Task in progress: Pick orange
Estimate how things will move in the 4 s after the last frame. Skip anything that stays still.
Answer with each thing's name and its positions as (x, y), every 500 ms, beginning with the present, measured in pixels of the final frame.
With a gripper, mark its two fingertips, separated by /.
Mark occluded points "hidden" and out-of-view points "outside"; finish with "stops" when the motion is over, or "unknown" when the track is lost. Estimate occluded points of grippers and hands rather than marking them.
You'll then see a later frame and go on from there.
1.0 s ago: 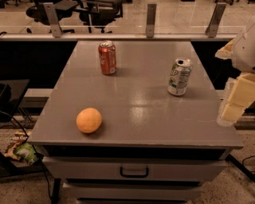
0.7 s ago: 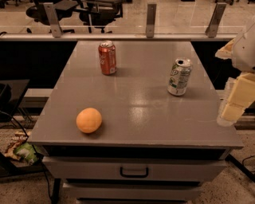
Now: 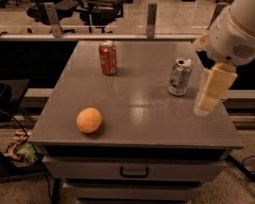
orange: (89, 120) (89, 120) (89, 120) (89, 120) (89, 120) (89, 120) (89, 119) (91, 114) (95, 102)
robot gripper: (201, 113)/(193, 47) (167, 111)/(158, 49) (133, 120)/(124, 61) (113, 135)/(108, 78) (100, 144)/(97, 88) (91, 146)/(89, 95) (87, 140)/(85, 104) (86, 131)/(84, 105) (90, 118)/(88, 92)

